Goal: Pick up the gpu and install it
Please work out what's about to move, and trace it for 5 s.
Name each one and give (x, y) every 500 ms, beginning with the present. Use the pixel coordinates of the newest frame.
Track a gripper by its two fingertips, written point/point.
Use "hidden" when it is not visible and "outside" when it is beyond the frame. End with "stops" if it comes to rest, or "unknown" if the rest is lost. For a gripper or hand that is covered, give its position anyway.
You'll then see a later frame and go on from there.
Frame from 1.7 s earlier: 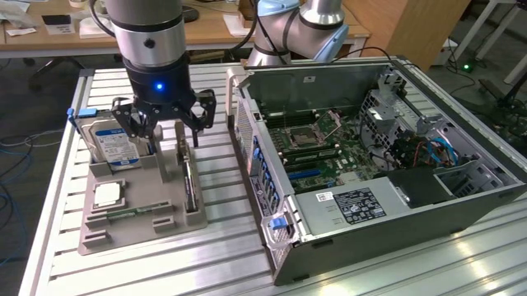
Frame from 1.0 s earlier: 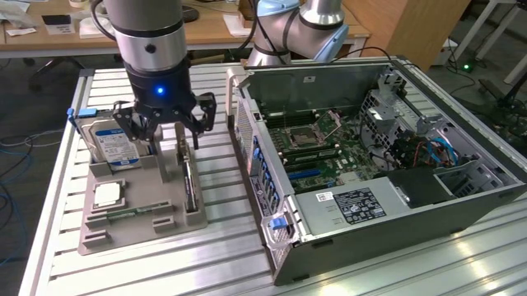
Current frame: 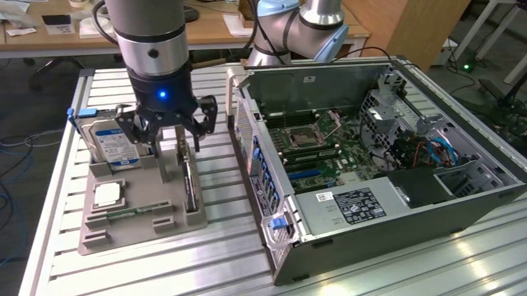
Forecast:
gripper: (195, 151)/(159, 156) (195, 153)/(159, 158) (196, 156)/(160, 161) (196, 157)/(160, 162) (196, 157)/(160, 163) (196, 158)/(161, 164) stops

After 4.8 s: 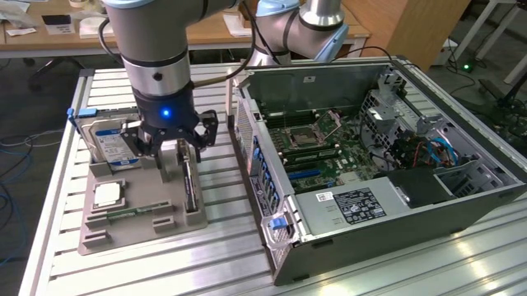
gripper: (196, 162)/(161, 167) (197, 163)/(162, 168) (197, 164)/(162, 169) (197, 165)/(162, 170) (197, 166)/(163, 171) (197, 167)/(163, 172) (198, 168)/(164, 174) (199, 170)/(165, 175) (199, 172)/(166, 177) (199, 175)/(166, 180) (199, 177)/(167, 182)

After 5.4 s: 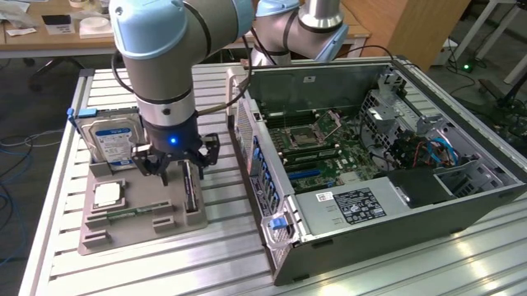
gripper: (200, 179)/(167, 184) (200, 179)/(167, 184) (200, 179)/(167, 185) (200, 179)/(167, 184) (200, 178)/(168, 184) (202, 179)/(170, 184) (202, 180)/(171, 185) (198, 182)/(177, 185) (198, 182)/(177, 185) (198, 182)/(177, 185) (195, 183)/(181, 185)

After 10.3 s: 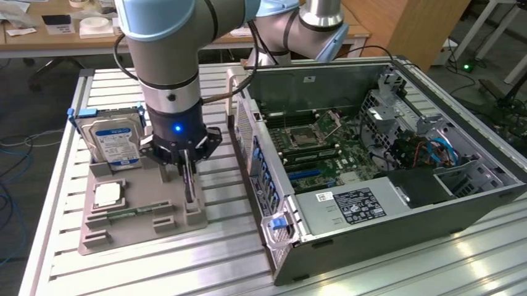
graphics card: (186, 164) (186, 163) (186, 161) (185, 160) (185, 157) (184, 155) (184, 153) (184, 150) (183, 148) (183, 146) (182, 143)
gripper: (192, 171)/(182, 173) (192, 169)/(182, 171) (192, 167)/(181, 168) (191, 165)/(181, 166) (191, 162)/(181, 164) (191, 160)/(180, 162) (190, 158)/(180, 159) (190, 155)/(179, 156) (190, 152)/(179, 154) (189, 150)/(179, 151) (189, 148)/(178, 149)

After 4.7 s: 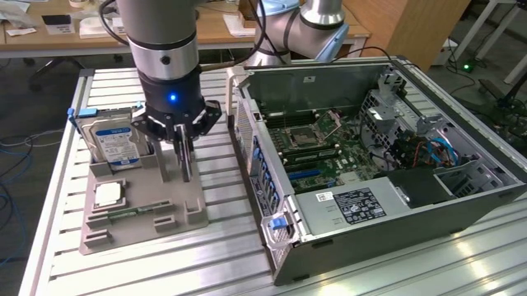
graphics card: (183, 145) (182, 142) (182, 140) (182, 138) (181, 136) (181, 134) (180, 133) (180, 131) (180, 129) stops
gripper: (189, 149)/(178, 151) (189, 147)/(178, 148) (189, 145)/(178, 146) (188, 143)/(177, 144) (188, 141)/(177, 142) (188, 139)/(177, 141) (188, 137)/(176, 139) (187, 136)/(176, 137) stops

